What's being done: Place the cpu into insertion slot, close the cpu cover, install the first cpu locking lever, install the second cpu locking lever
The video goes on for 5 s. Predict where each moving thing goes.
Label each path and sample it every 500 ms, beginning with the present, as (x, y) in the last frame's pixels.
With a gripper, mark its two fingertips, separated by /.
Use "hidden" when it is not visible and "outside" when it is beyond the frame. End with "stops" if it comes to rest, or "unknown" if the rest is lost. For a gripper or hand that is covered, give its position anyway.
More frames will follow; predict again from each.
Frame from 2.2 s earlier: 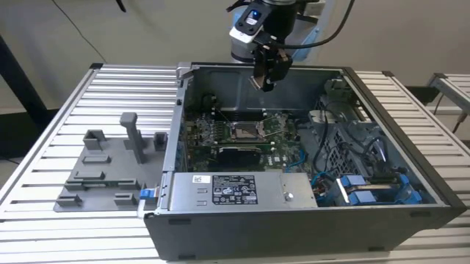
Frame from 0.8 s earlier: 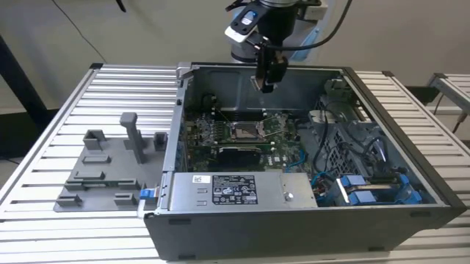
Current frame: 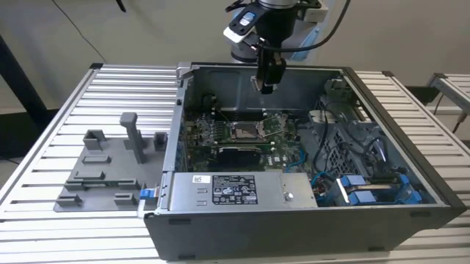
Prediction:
square silver CPU: (264, 84) (264, 85) (264, 85) (263, 85) (262, 86) (261, 88) (259, 90) (257, 92) (255, 95) (253, 98) (252, 101)
gripper: (266, 93)/(261, 81) (265, 93)/(261, 81) (265, 93)/(261, 81) (265, 93)/(261, 81) (264, 93)/(260, 81) (261, 96)/(258, 83) (258, 98)/(255, 86) (255, 101)/(253, 88) (253, 104)/(250, 92) (251, 107)/(249, 95) (250, 110)/(248, 98)

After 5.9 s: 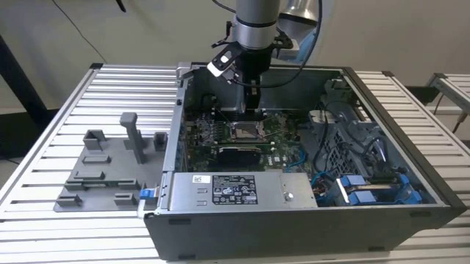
square silver CPU: (250, 106) (250, 109) (249, 112) (248, 115) (248, 117) (248, 118) (248, 120) stops
gripper: (249, 115)/(247, 103) (249, 118)/(247, 106) (248, 121)/(246, 108) (248, 123)/(246, 111) (247, 126)/(246, 114) (247, 128)/(245, 116) (247, 129)/(245, 117) stops

